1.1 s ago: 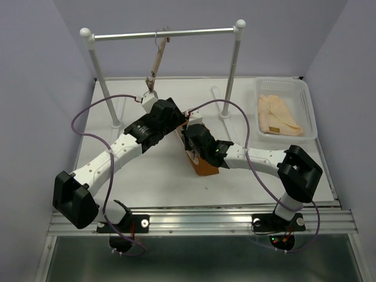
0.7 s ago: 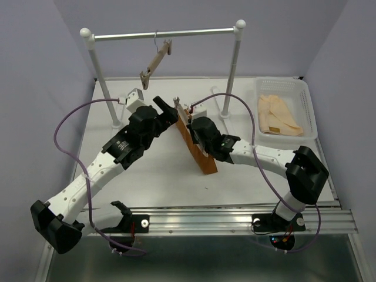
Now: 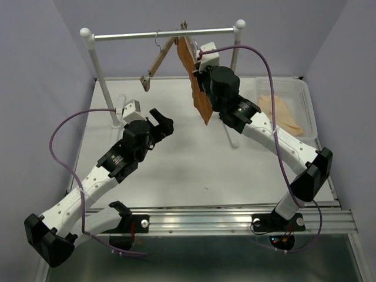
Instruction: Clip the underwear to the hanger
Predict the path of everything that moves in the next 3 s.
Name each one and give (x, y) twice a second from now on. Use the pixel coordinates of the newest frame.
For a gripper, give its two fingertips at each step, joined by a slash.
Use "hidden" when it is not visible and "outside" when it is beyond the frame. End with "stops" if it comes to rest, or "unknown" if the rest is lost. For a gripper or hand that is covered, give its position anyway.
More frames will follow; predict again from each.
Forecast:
brown underwear: (195, 81) (201, 65) (212, 68) (217, 89) (240, 105) (233, 95) (235, 98)
wooden clip hanger with underwear clipped on: (195, 55) (200, 40) (210, 44) (223, 63) (243, 78) (241, 73) (242, 75)
empty wooden clip hanger: (160, 60) (159, 58) (160, 55) (162, 60) (173, 67) (179, 65) (178, 66)
white clothes rack: (166, 78) (166, 77) (167, 76) (171, 81) (177, 88) stops
robot's left gripper: (154, 129)/(172, 120) (155, 129)/(172, 121) (155, 129)/(172, 121) (157, 130)/(175, 121) (162, 127)/(179, 119) (156, 122)/(173, 114) (142, 127)/(159, 117)
robot's right gripper: (202, 67)/(204, 67) (207, 49)/(209, 49) (200, 60)/(222, 54) (214, 66)/(239, 62) (227, 73)/(253, 69) (269, 65)/(295, 72) (280, 128)/(298, 139)

